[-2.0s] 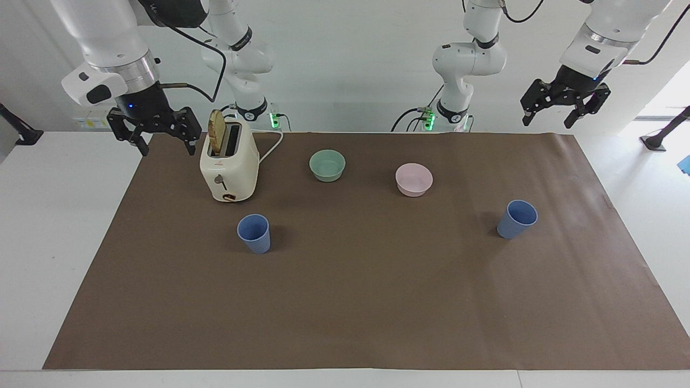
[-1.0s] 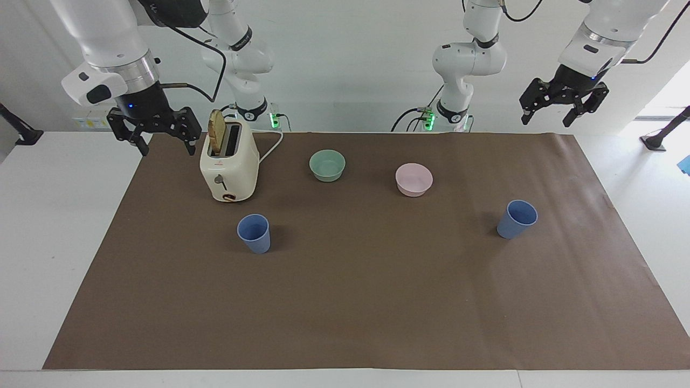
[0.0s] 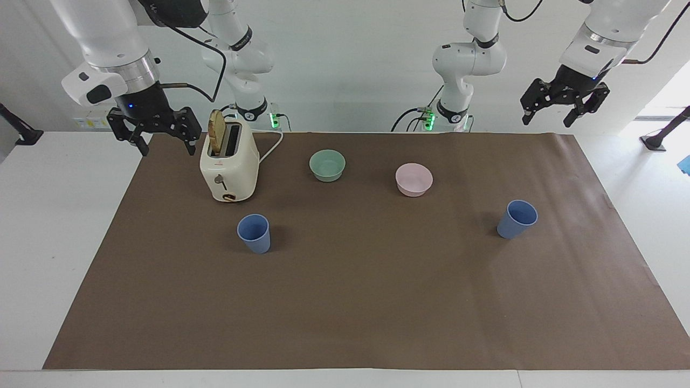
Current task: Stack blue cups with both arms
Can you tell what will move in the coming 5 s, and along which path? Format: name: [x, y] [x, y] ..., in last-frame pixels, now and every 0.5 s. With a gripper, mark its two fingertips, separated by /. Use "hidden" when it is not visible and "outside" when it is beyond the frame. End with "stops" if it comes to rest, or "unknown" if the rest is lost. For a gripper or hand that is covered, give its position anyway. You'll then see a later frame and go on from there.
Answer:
blue cup: [517, 219] [517, 219] [517, 219] [517, 219] [517, 219] [523, 219] [533, 206] [476, 202] [406, 218] [374, 222] [368, 221]
robot's left gripper: [528, 122]/[566, 123] [558, 141]/[593, 138] [548, 194]/[575, 187] [525, 213]/[548, 206] [523, 214]/[540, 208] [534, 214]/[535, 213] [553, 197]/[554, 197] [490, 194]/[491, 193] [414, 210]/[416, 210] [383, 217]/[384, 217] [378, 216]/[380, 215]

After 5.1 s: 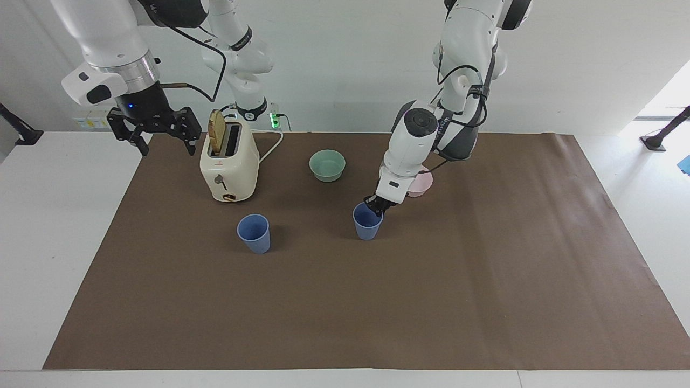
blue cup: [254, 233] [254, 233] [254, 233] [254, 233] [254, 233] [254, 233] [254, 233] [255, 235] [274, 227] [326, 202] [352, 194]
robot's left gripper: [378, 216]/[380, 215] [379, 220]/[402, 213] [434, 213]/[463, 204] [468, 191]/[502, 189] [502, 165]/[539, 166] [512, 156]/[549, 156] [520, 144]/[558, 143] [521, 136]/[558, 137] stops
robot's right gripper: [147, 153]/[191, 152] [147, 153]/[191, 152] [162, 169]/[204, 167] [195, 200]/[232, 197] [211, 229]/[246, 225] [223, 238]/[256, 233] [232, 238]/[253, 235] [241, 239]/[243, 239] [259, 231]/[260, 230] [311, 202]/[312, 202] [335, 194]/[337, 194]

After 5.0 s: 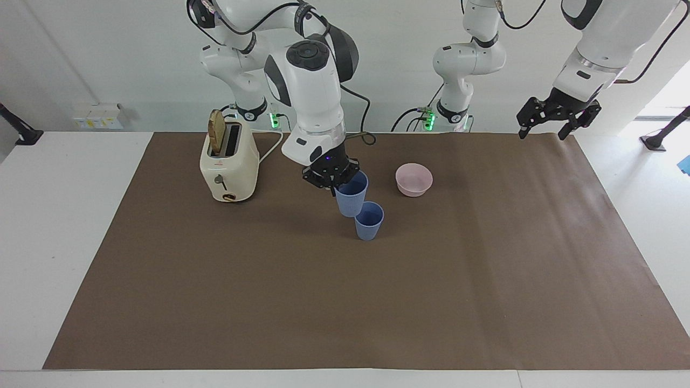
blue cup: [350, 194] [370, 196] [370, 202] [369, 205] [369, 205] [368, 208] [368, 213] stops
robot's right gripper: [334, 194]/[336, 194] [354, 199]/[356, 198] [354, 205]/[356, 204] [353, 206]/[354, 206] [353, 206]/[355, 206] [352, 207]/[353, 206] [353, 212]/[355, 212] [344, 216]/[364, 212] [325, 220]/[358, 215] [271, 217]/[308, 215] [211, 197]/[251, 198]

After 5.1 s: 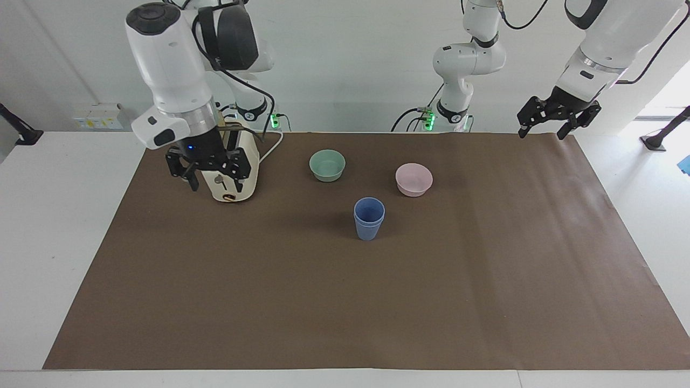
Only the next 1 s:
robot's right gripper: [198, 189]/[239, 190] [160, 166]/[202, 168] [138, 166]/[180, 168]

